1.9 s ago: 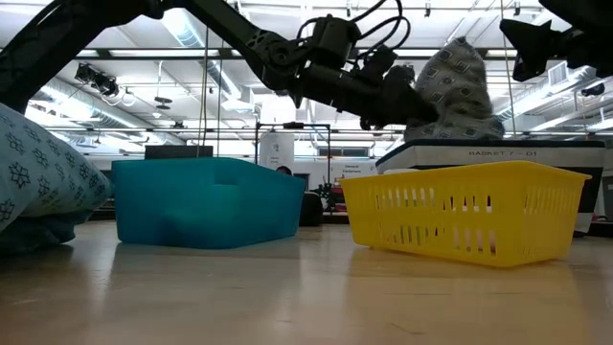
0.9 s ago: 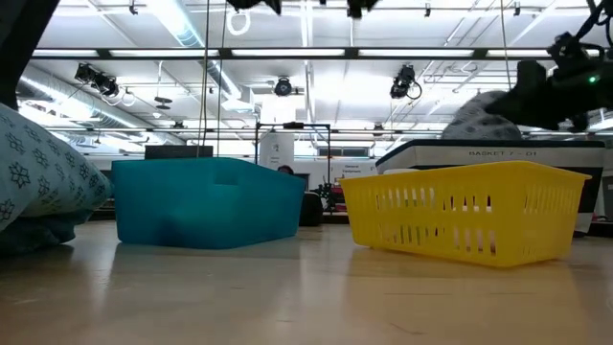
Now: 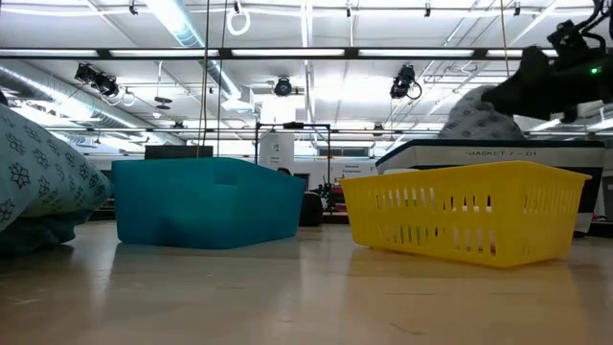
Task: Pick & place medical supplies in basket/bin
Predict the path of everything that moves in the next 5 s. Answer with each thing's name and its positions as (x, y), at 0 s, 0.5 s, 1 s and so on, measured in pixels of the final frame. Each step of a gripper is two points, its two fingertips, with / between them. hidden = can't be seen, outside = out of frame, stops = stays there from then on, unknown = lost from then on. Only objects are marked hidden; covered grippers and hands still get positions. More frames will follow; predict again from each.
grey diamond-patterned gown: (482, 131) (482, 117) (488, 114) (491, 113) stops
light blue patterned gown: (34, 182) (34, 182) (34, 182) (34, 182) (34, 182) (34, 182) (36, 184) (40, 192) (39, 198) (63, 150) (111, 75)
robot's right gripper: (480, 97)/(493, 107) (491, 54)/(477, 73) (544, 43)/(503, 68) outside/(499, 6) outside outside outside outside outside outside outside

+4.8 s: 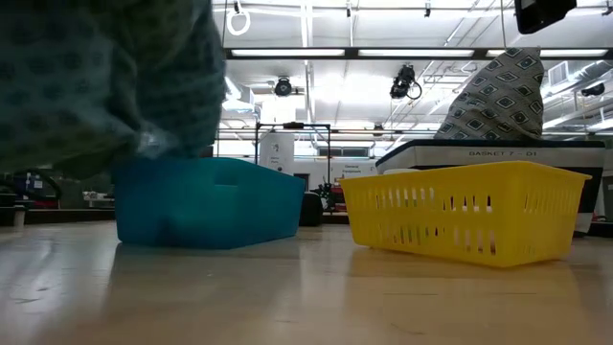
grey diamond-patterned gown: (494, 111) (494, 111) (494, 111) (494, 111) (494, 111) (495, 111) (497, 111) (498, 112) (499, 112) (515, 119) (541, 134)
light blue patterned gown: (101, 81) (128, 65) (201, 56) (343, 58) (359, 86) (373, 102) (379, 107) (383, 106) (388, 104) (400, 114) (421, 135)
robot's left gripper: outside outside outside outside (371, 51)/(372, 51) (396, 64)/(396, 65) (404, 77)/(404, 79) (414, 63)/(413, 65) (424, 52)/(424, 54) (436, 10)/(443, 19) outside
robot's right gripper: outside outside outside/(458, 12) (467, 13)/(440, 24) (437, 54)/(432, 42) (433, 45)/(433, 27) (432, 54)/(432, 35) (421, 83)/(420, 63) (419, 79)/(419, 77) (449, 95)/(450, 93) (473, 143)/(473, 142)

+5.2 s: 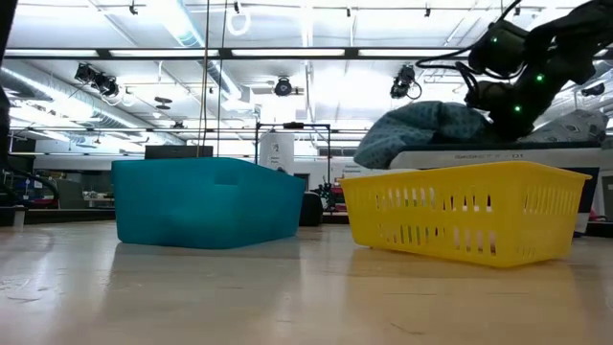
robot's left gripper: outside outside outside outside outside outside outside (201, 82)/(192, 59) (164, 57)/(139, 32) (185, 64)/(169, 44) (190, 70)/(185, 54)
robot's right gripper: (486, 152)/(487, 151) (477, 157)/(495, 145) (472, 114)/(491, 108) (450, 83)/(452, 82) (418, 82)/(418, 82) (427, 121)/(427, 121) (429, 132)/(429, 132) stops

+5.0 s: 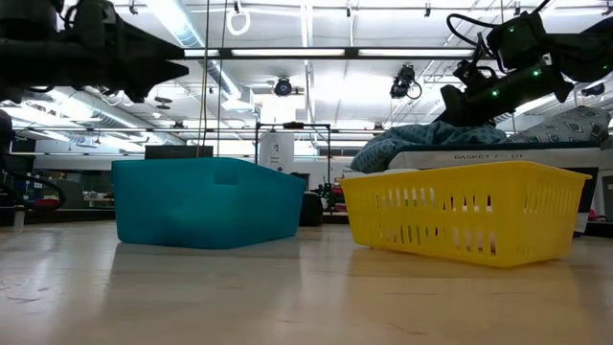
light blue patterned gown: (431, 153) (431, 153) (434, 153) (438, 153) (443, 153) (443, 154) (474, 176) (470, 172) (469, 171) (469, 171) hidden
white basket with dark rim: (489, 189) (489, 189) (489, 189) (489, 189) (489, 189) (489, 189) (505, 188) stops
robot's left gripper: (190, 70)/(185, 54) (167, 54)/(157, 37) stops
robot's right gripper: (425, 130)/(425, 130) (424, 128)/(424, 128) (432, 148)/(432, 148) (442, 162)/(442, 162) (414, 105)/(414, 105) (405, 120)/(405, 120) (438, 220)/(438, 220) (419, 195)/(419, 195) (398, 101)/(398, 101) (414, 35)/(414, 35) (473, 55)/(473, 55)

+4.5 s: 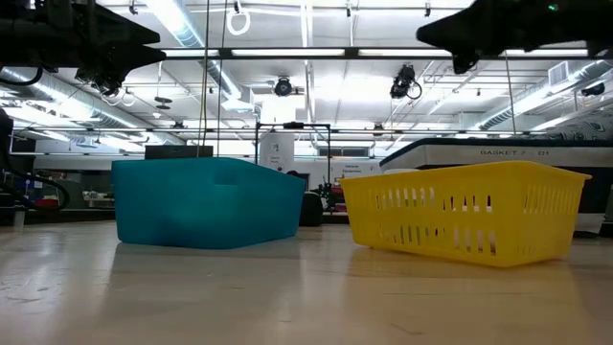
robot's left gripper: (167, 54)/(161, 38) (167, 54)/(161, 38) (167, 54)/(161, 38) (167, 58)/(161, 43) (166, 66)/(151, 49) (164, 64)/(147, 38) (165, 64)/(149, 43) (166, 61)/(152, 36) (165, 58)/(149, 35) (162, 59)/(140, 37) (162, 59)/(140, 37)
robot's right gripper: (414, 35)/(414, 35) (473, 55)/(473, 55) (485, 132)/(485, 132) (511, 124)/(511, 124) (507, 109)/(504, 111) stops

